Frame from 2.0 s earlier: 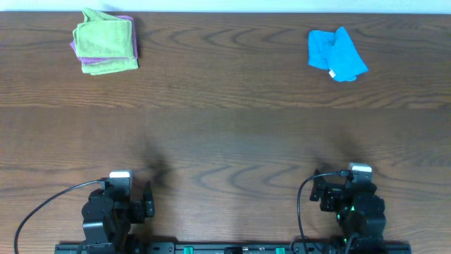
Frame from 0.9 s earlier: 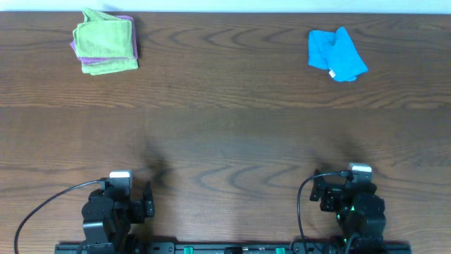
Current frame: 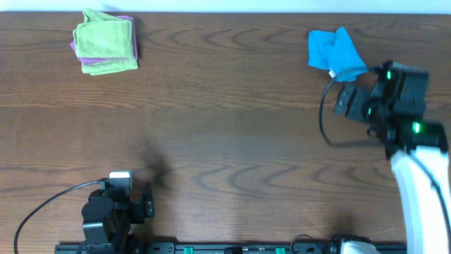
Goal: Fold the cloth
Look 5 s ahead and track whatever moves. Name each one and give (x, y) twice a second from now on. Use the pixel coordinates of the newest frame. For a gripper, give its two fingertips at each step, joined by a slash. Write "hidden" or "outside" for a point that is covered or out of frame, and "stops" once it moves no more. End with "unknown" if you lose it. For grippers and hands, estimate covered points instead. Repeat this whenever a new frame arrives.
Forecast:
blue cloth: (337, 54) (337, 54) (337, 54) (335, 54) (334, 54) (326, 62) (309, 81) (291, 103) (273, 128) (261, 129) (270, 91)
robot's right gripper: (340, 91)/(378, 101) (346, 63)/(379, 75) (355, 48)/(389, 60) (346, 43)/(374, 57) (335, 57)/(353, 68) (337, 66)/(337, 66) (324, 62)/(324, 62) (313, 125)/(313, 125) (268, 159)/(268, 159) (263, 137)/(264, 137) (275, 57)/(310, 60)

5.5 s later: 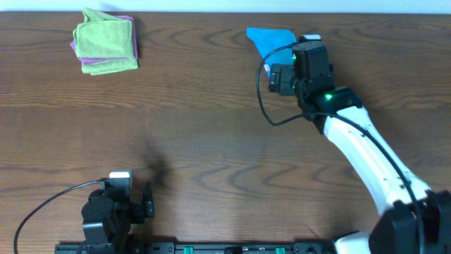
blue cloth: (278, 54) (278, 54) (278, 54) (278, 54) (278, 54) (278, 54) (278, 54) (277, 55) (276, 57) (268, 74) (255, 98)
robot's right gripper: (273, 71)/(310, 71) (255, 59)/(285, 57) (260, 71)/(285, 69) (269, 74)/(275, 74) (263, 75)/(283, 72) (266, 71)/(283, 70) (272, 72)/(280, 71) (275, 76)/(279, 76) (276, 70)/(276, 70) (252, 80)/(252, 80) (215, 113)/(215, 113)

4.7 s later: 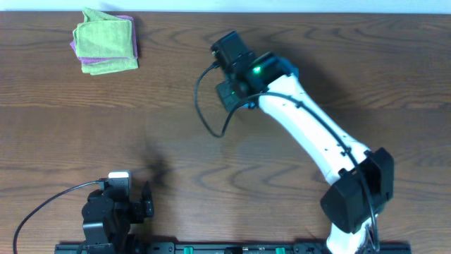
blue cloth: (264, 82) (248, 109) (230, 115) stops
robot's left gripper: (110, 186)/(146, 184) (110, 186)/(146, 184) (108, 185)/(144, 183) (128, 170)/(160, 167) (151, 135)/(179, 121) (170, 122)/(190, 101) (175, 131)/(191, 106) (177, 150)/(191, 124) (175, 163)/(190, 137) (173, 167)/(189, 143) (173, 160)/(189, 138)
robot's right gripper: (232, 96)/(232, 96) (197, 126)/(202, 122) (199, 125)/(220, 112) (259, 114)/(278, 113) (264, 137)/(278, 137) (265, 119)/(283, 120) (266, 117)/(284, 119) (265, 119)/(280, 121) (264, 118)/(277, 120) (264, 121)/(267, 121) (266, 122)/(266, 122)

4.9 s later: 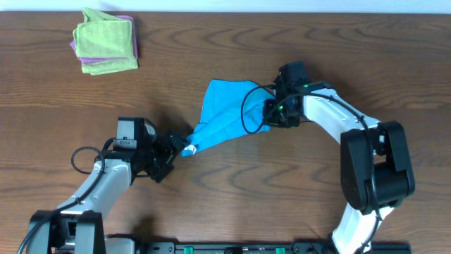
blue cloth: (230, 115) (230, 115) (232, 114) (233, 113) (233, 112) (240, 116) (247, 120) (251, 135) (254, 145) (255, 142) (255, 139)
robot's left gripper: (173, 165)/(188, 142) (184, 148)/(198, 128) (198, 149)/(198, 148) (200, 145)/(200, 145) (200, 145)/(200, 145) (200, 140)/(200, 140) (205, 143)/(206, 143) (203, 162)/(204, 162) (206, 164)/(206, 163) (210, 168)/(211, 167) (208, 158)/(208, 158)
robot's right gripper: (266, 121)/(266, 121) (266, 122)/(266, 122) (262, 126)/(272, 127) (262, 128)/(277, 131) (264, 123)/(274, 125) (279, 136)/(279, 136) (297, 142)/(297, 142) (313, 162)/(313, 162) (315, 174)/(315, 174) (317, 181)/(317, 181) (314, 164)/(314, 164)

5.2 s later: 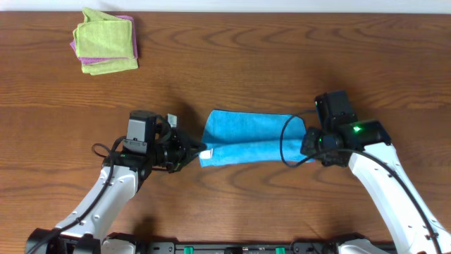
blue cloth: (256, 138) (254, 134) (253, 129) stops
robot's left gripper: (204, 147)/(204, 146) (199, 132)/(199, 131) (203, 107)/(204, 106) (204, 106)/(204, 106) (195, 112)/(206, 97) (190, 112)/(205, 92) (199, 115)/(222, 101) (226, 114)/(227, 113) (224, 118)/(224, 118) (223, 122)/(223, 121) (223, 122)/(224, 122)
robot's right gripper: (314, 148)/(314, 148) (310, 137)/(310, 137) (309, 129)/(309, 129) (310, 127)/(310, 127) (305, 126)/(320, 131) (305, 141)/(326, 149) (313, 149)/(332, 159) (305, 163)/(320, 175) (305, 144)/(321, 157) (303, 143)/(318, 156) (287, 135)/(300, 146)

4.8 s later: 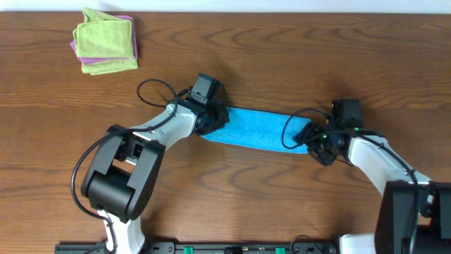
blue cloth: (256, 129) (255, 128) (255, 126) (246, 125) (236, 124) (229, 123) (225, 121) (223, 120) stops
robot's left gripper: (223, 122)/(223, 121) (223, 123)/(223, 122) (222, 123)/(222, 123) (222, 123)/(223, 123) (221, 124)/(222, 123) (219, 123)/(220, 123) (213, 121)/(213, 121) (196, 105)/(196, 105) (175, 94)/(175, 93) (173, 93)/(174, 93) (170, 97)/(174, 95)
robot's right gripper: (295, 139)/(309, 152) (290, 140)/(290, 140) (290, 129)/(290, 129) (258, 114)/(258, 114) (245, 114)/(245, 114) (236, 107)/(236, 107) (229, 109)/(229, 109) (222, 115)/(222, 115) (208, 129)/(208, 129) (189, 132)/(207, 130) (211, 122)/(241, 120)

